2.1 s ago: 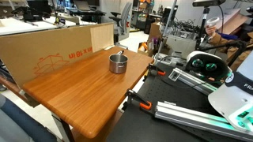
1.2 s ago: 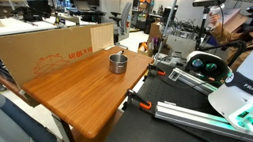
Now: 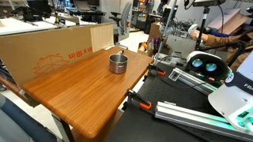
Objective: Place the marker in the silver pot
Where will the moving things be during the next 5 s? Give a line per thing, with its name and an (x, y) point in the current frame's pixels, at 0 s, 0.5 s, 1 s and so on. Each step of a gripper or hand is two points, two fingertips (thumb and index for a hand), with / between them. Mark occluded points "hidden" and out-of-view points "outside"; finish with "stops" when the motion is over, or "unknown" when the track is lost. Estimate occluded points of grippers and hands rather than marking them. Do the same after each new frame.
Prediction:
human hand holding a white controller: (195, 31)/(191, 35) (190, 34)/(186, 38) (186, 38)/(181, 41) (193, 37)/(188, 40) (204, 32)/(199, 35) (207, 30)/(203, 34) (202, 35)/(198, 39) (197, 37)/(193, 40) (192, 38)/(189, 41) stops
gripper: (157, 11)/(145, 6) (153, 19)/(140, 14) (145, 27)/(132, 21) (136, 36)/(124, 30) (135, 36)/(123, 30) (136, 36)/(123, 30) (136, 44)/(125, 37) (134, 50)/(123, 45) (129, 53)/(119, 48) (126, 55)/(116, 51) (121, 53)/(118, 52)

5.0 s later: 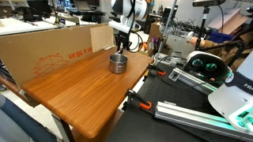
white marker with black cap: (118, 54) (115, 52) (109, 46) (102, 38) (100, 42) (105, 43) (112, 48) (117, 51) (120, 52) (121, 53) (120, 56)
human hand holding a white controller: (192, 38)/(189, 41) (195, 33)/(191, 37) (200, 25)/(196, 29) (210, 19)/(206, 23) (217, 16)/(213, 20) (220, 16)/(216, 19) (222, 19)/(217, 22) (221, 21)/(216, 24) (220, 23)/(215, 26) (218, 25)/(213, 28) (216, 26)/(211, 28)
gripper: (121, 53)/(118, 52) (120, 52)/(118, 51) (113, 45)/(111, 44) (106, 37)/(104, 36) (103, 41)/(99, 40) (108, 38)/(104, 38) (113, 44)/(110, 44) (117, 47)/(113, 47) (120, 47)/(117, 47) (120, 48)/(117, 48) (121, 52)/(116, 52)

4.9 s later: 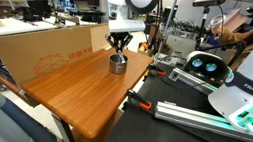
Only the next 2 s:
white marker with black cap: (121, 56) (116, 58) (117, 58) (118, 58) (116, 58)
human hand holding a white controller: (216, 26)/(211, 28) (216, 25)/(210, 27) (218, 18)/(212, 21) (218, 22)/(213, 24) outside
gripper: (120, 51)/(117, 52) (123, 51)/(113, 52) (122, 45)/(106, 46) (113, 34)/(96, 32) (114, 35)/(96, 32)

